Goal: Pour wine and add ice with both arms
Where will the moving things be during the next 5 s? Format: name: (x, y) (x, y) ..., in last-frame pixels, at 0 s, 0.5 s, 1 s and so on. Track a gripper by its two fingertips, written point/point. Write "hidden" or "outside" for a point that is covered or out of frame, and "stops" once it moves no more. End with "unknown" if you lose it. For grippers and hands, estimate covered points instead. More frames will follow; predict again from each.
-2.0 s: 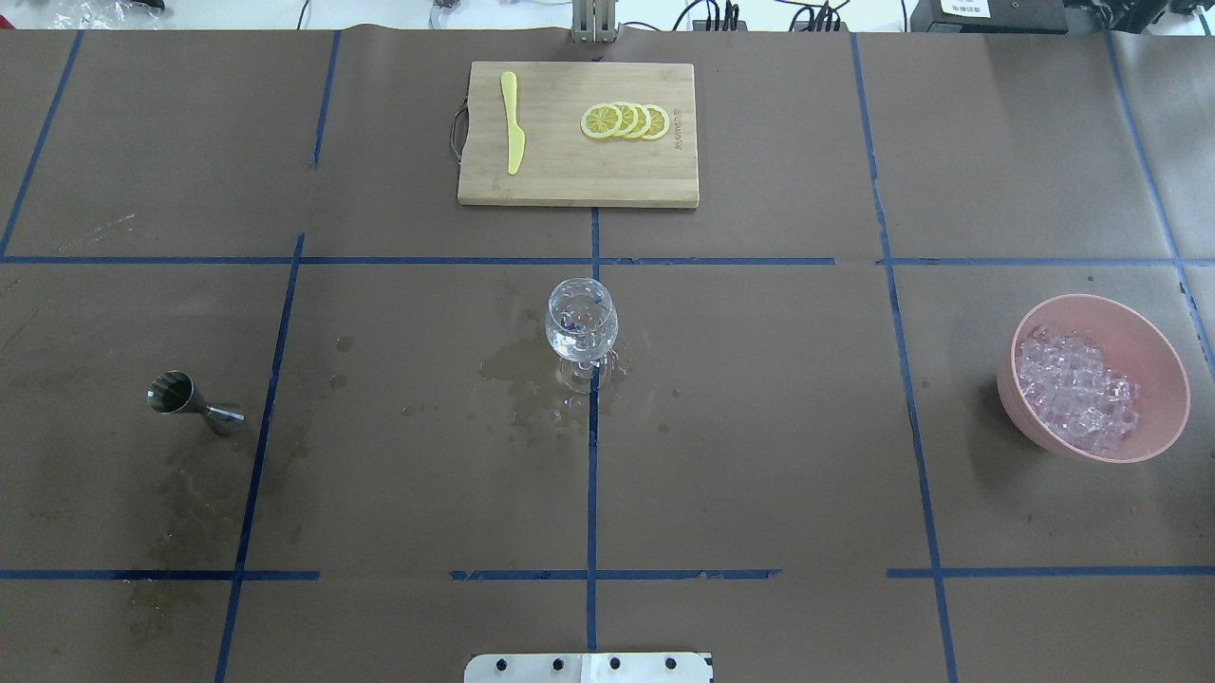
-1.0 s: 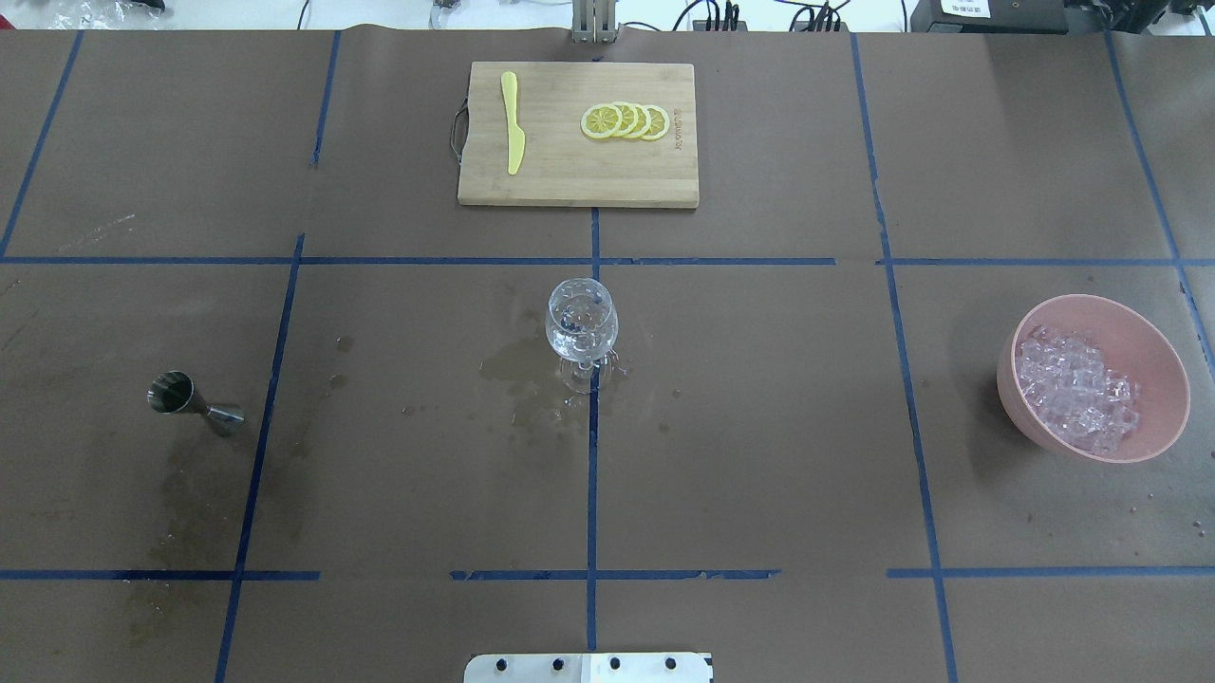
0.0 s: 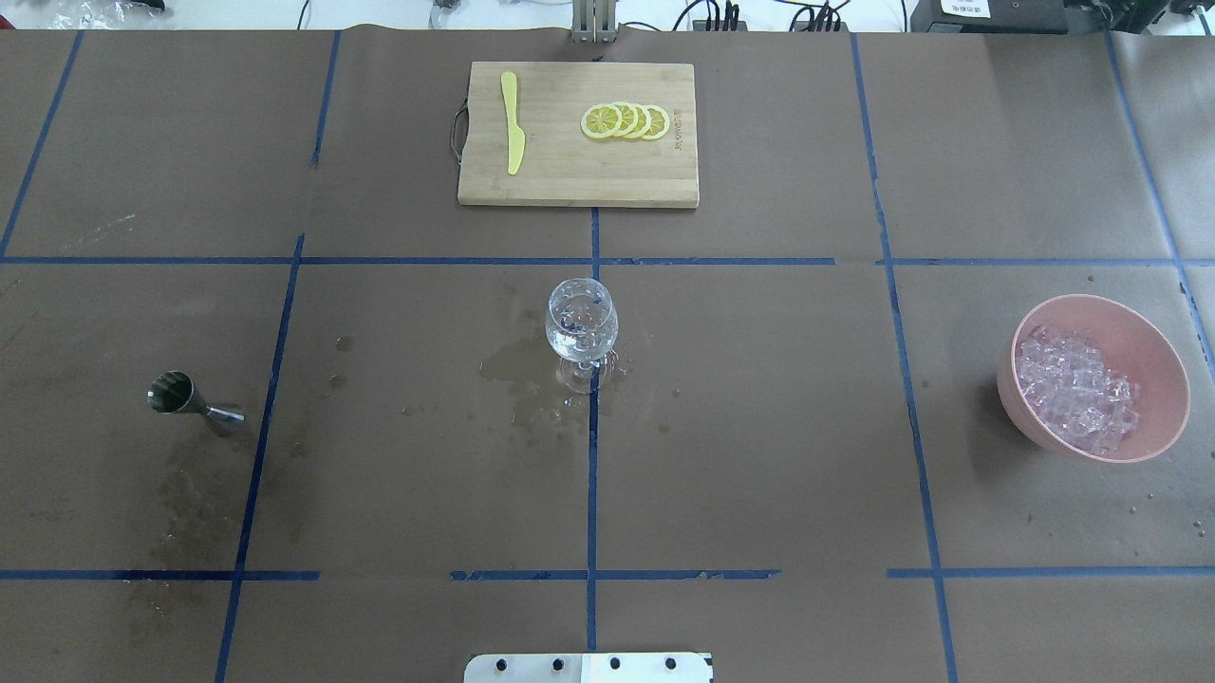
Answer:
robot's left gripper: outside outside outside outside outside outside/(60, 375) (6, 409)/(87, 421) (51, 436)/(128, 453) (92, 450)/(167, 471) (115, 449)/(190, 469) (136, 441)/(211, 459)

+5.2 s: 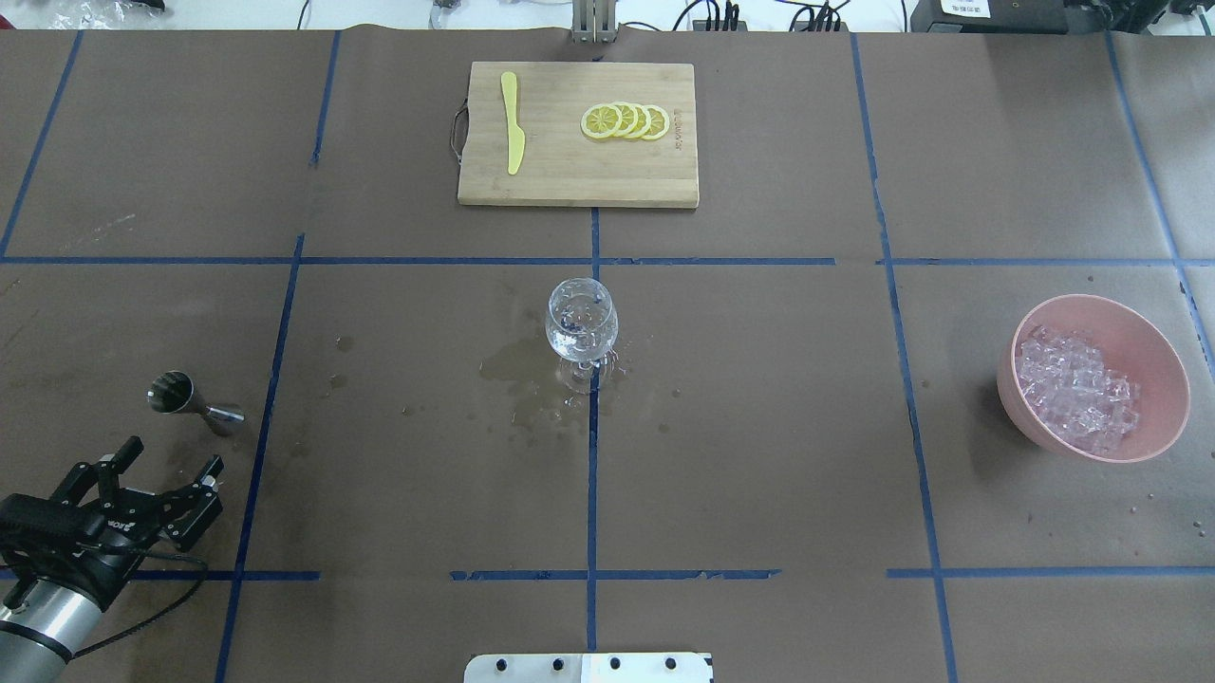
steel jigger: (194, 400) (194, 400) (194, 400) (194, 400) (194, 400) (198, 400) (220, 391) (258, 373) (296, 354) (393, 349) (447, 329)
robot's left gripper: (143, 440)/(218, 458) (163, 439)/(237, 455) (169, 427)/(243, 441) (164, 404)/(239, 415) (168, 394)/(243, 404) (187, 388)/(238, 395) (212, 385)/(228, 387) (217, 360)/(234, 362) (297, 340)/(314, 345) (413, 345)/(430, 354) (451, 306)/(466, 319)

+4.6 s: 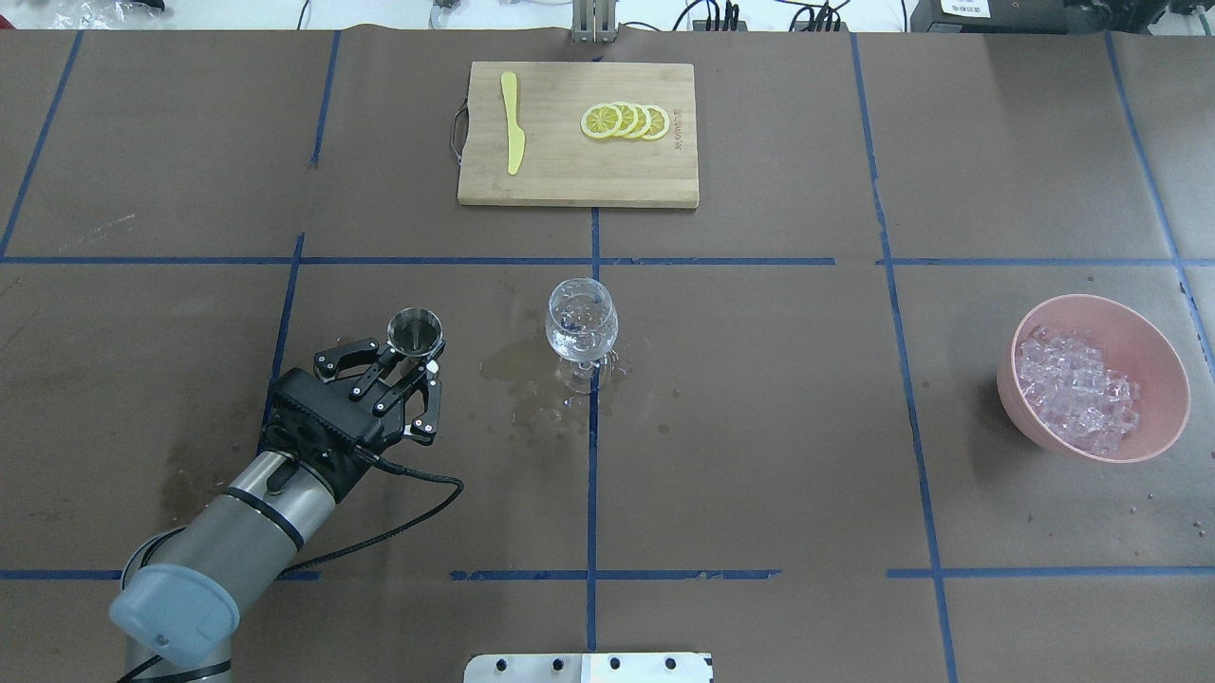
steel jigger: (421, 347) (457, 322) (483, 294) (490, 270) (498, 267) (505, 264) (511, 262) (516, 260) (521, 262) (527, 264) (531, 264)
robot's left gripper: (425, 332)/(441, 343) (470, 302)/(484, 316) (491, 286)/(501, 302) (487, 257)/(495, 275) (495, 253)/(503, 271) (503, 252)/(510, 270) (509, 248)/(515, 266) (516, 246)/(521, 265) (515, 232)/(519, 251) (518, 235)/(520, 253) (528, 238)/(529, 256)

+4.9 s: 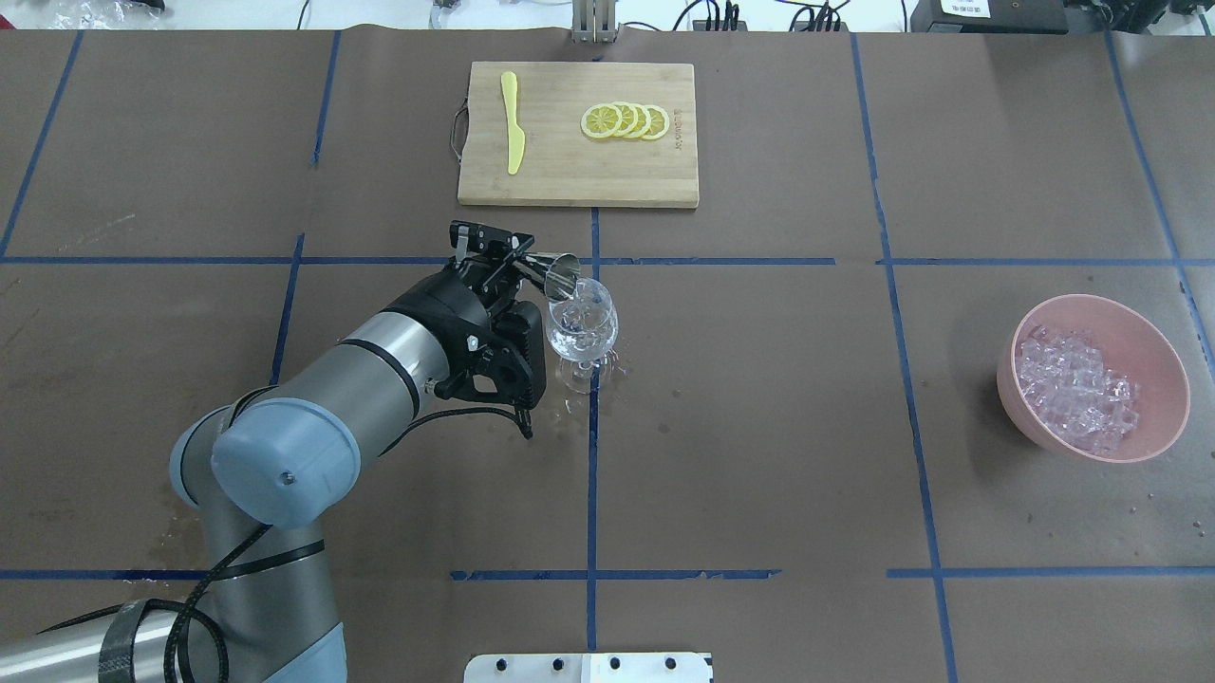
steel jigger: (532, 266) (528, 253) (529, 241) (522, 232) (527, 235) (422, 262) (304, 291) (234, 340) (187, 378) (149, 403) (144, 424)
robot's left gripper: (527, 239)/(528, 257) (527, 226)/(526, 244) (532, 215)/(529, 232) (525, 206)/(521, 223) (526, 208)/(526, 226) (440, 235)/(449, 252) (304, 275)/(319, 288) (243, 329)/(259, 336) (201, 381)/(217, 385) (166, 393)/(182, 397) (161, 411)/(177, 414)

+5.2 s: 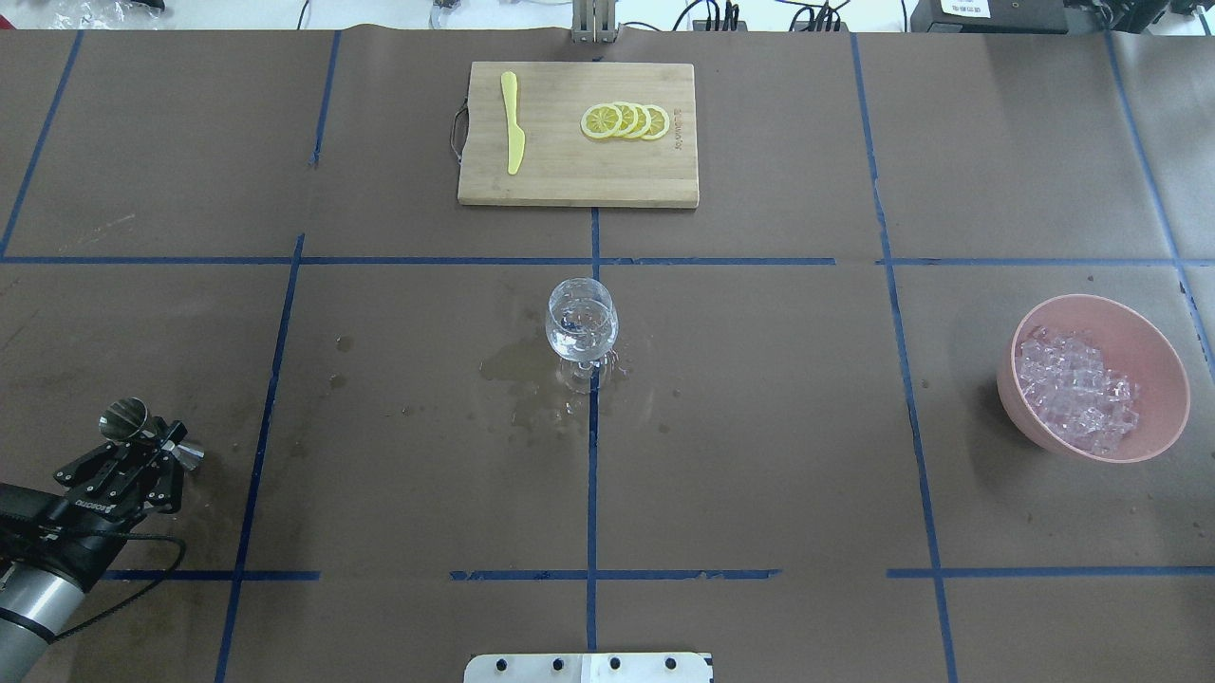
robot's left gripper: (166, 420)/(182, 423) (162, 428)/(178, 431) (160, 427)/(176, 431) (160, 429)/(178, 433) (158, 434)/(185, 440) (147, 450)/(187, 464) (117, 467)/(173, 489) (91, 486)/(153, 518) (18, 478)/(83, 514) outside/(18, 476) outside

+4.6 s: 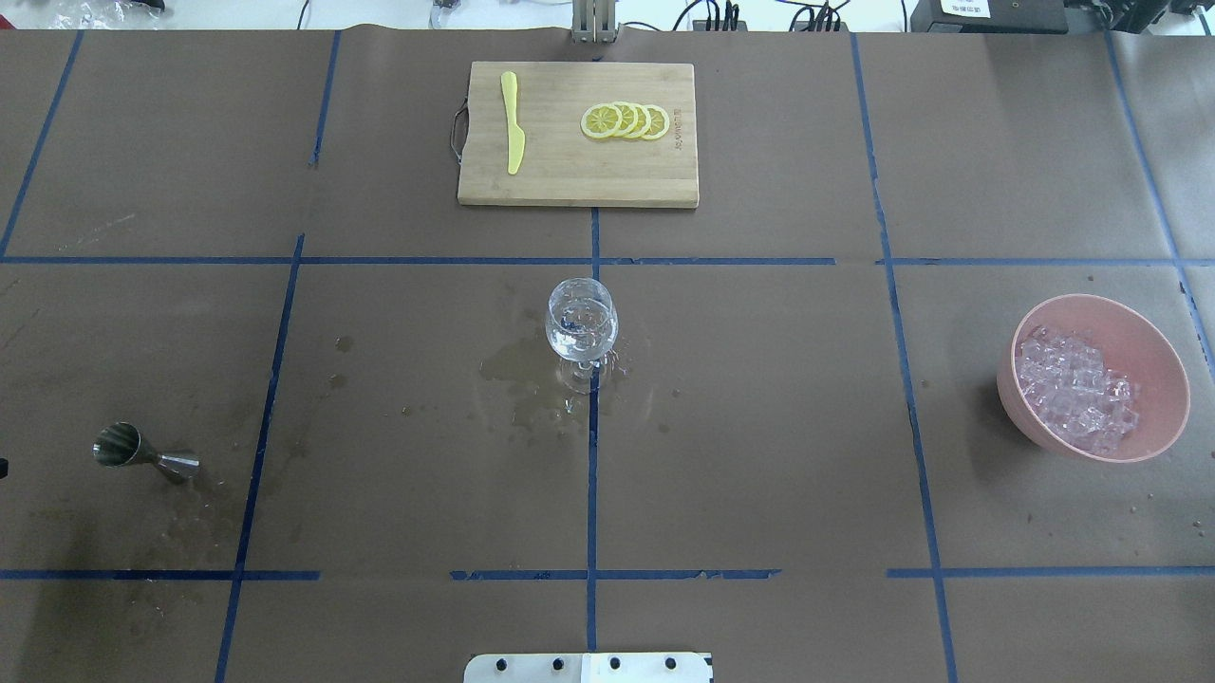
robot's left gripper: outside/(5, 464) outside outside/(18, 382) outside/(26, 319) outside outside outside outside outside stops
robot's right gripper: outside outside outside outside outside outside outside (1213, 299)/outside (1115, 326)/(1189, 328) (1072, 357)/(1145, 358) (1060, 379)/(1132, 380)

